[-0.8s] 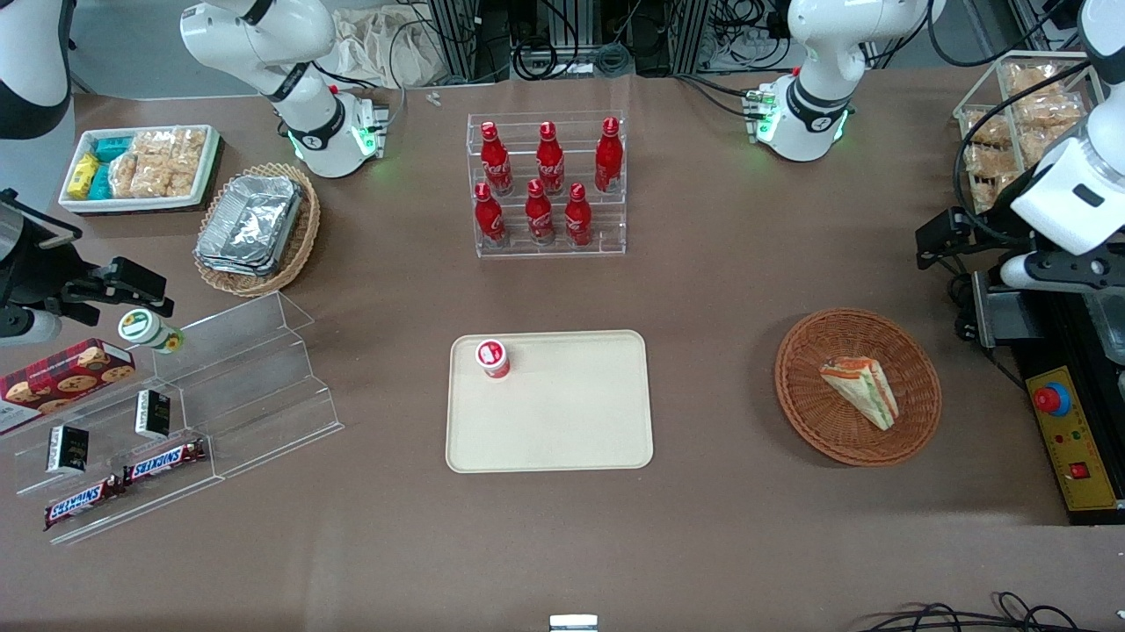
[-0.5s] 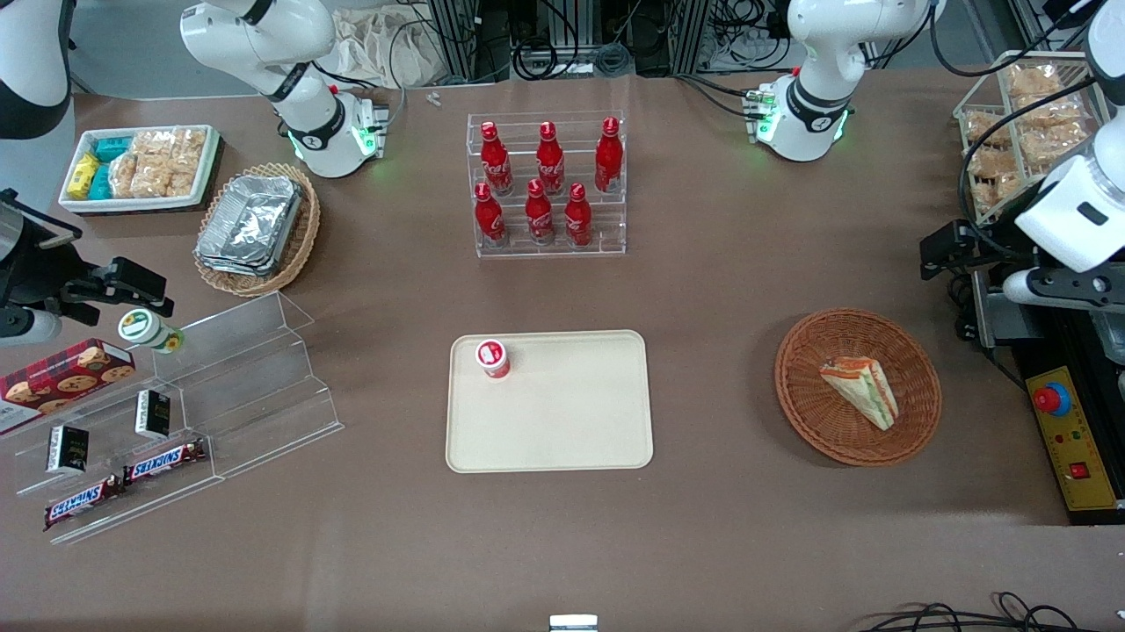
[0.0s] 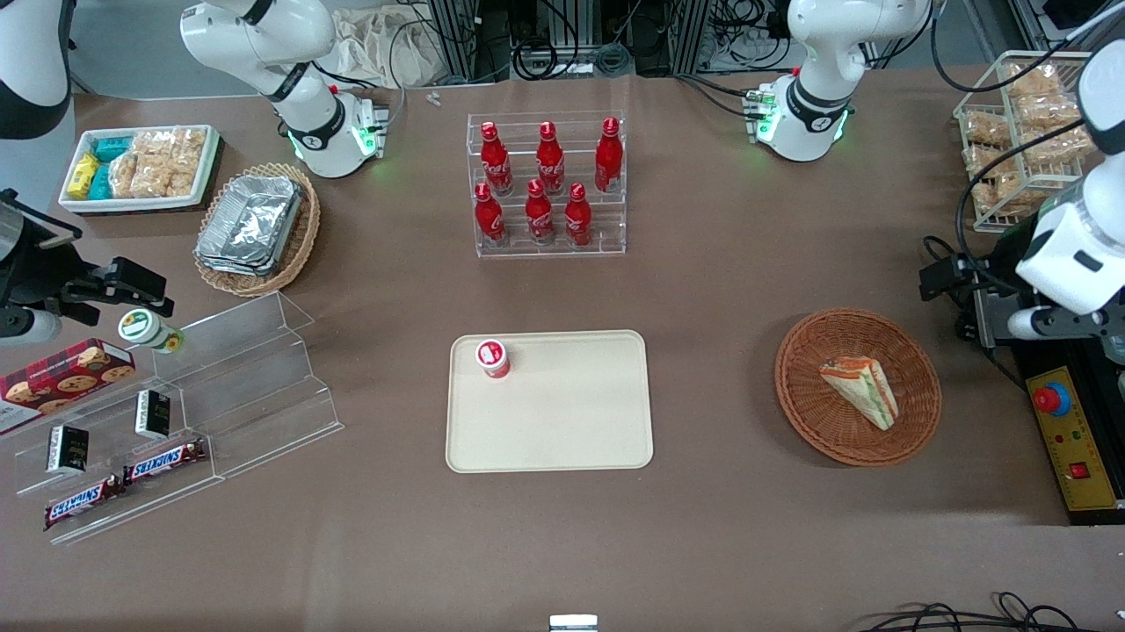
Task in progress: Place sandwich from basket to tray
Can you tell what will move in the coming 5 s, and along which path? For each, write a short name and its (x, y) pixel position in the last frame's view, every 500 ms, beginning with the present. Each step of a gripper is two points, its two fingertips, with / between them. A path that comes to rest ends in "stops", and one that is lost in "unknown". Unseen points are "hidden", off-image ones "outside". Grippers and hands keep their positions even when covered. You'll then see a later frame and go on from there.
wrapped triangular sandwich: (861, 390) (861, 390) (861, 390) (861, 390) (861, 390) (869, 379) (866, 359) (794, 327) (667, 368) (621, 397) (608, 406)
gripper: (921, 298)/(989, 295) (890, 355)/(942, 336) (859, 384)/(898, 360) (853, 392)/(889, 365) (848, 401)/(872, 375) (859, 403)/(867, 392) (879, 358)/(886, 351) (781, 315)/(792, 310) (645, 353)/(655, 351) (609, 392)/(618, 391) (594, 397)/(615, 396)

